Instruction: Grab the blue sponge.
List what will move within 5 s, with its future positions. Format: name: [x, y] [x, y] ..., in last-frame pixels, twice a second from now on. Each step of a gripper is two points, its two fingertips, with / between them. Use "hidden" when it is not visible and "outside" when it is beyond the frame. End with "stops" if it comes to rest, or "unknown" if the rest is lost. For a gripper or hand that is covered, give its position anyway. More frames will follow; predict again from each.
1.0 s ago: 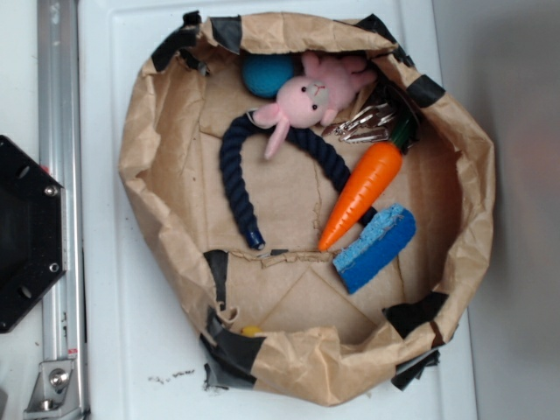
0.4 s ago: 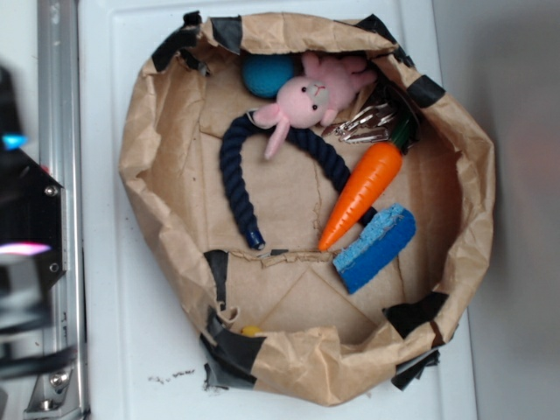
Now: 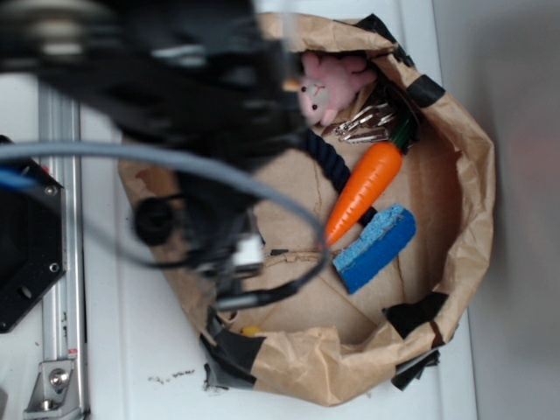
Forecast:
blue sponge: [374, 248] [374, 248] [385, 256] [390, 260] [400, 272] [404, 280] [404, 304] [415, 302] [382, 293] stops
orange toy carrot: [367, 186] [367, 186] hidden hidden hidden hidden [396, 194] hidden [390, 203] [390, 203] hidden
black robot gripper: [214, 179]/[271, 175] [309, 187]/[370, 186] [359, 214]/[416, 223] [366, 222]/[423, 230] [363, 249]/[424, 245] [368, 257]/[430, 254] [372, 276]/[435, 289] [383, 272]/[441, 292] [350, 245]/[403, 245] [358, 250]/[411, 234] [367, 276]/[424, 249]

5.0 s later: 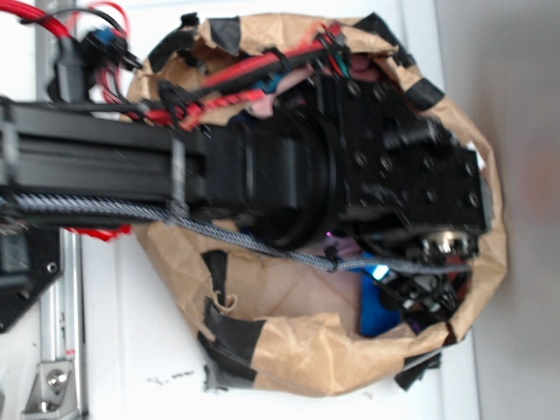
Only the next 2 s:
blue sponge: [381, 296] [382, 298] [378, 284] [356, 274] [317, 256]
small yellow toy: hidden [252, 335] hidden hidden [277, 224]
black robot gripper: [367, 276]/[424, 249] [357, 290]/[410, 264] [359, 289]/[403, 271] [345, 274]/[380, 257] [314, 250]/[346, 231]

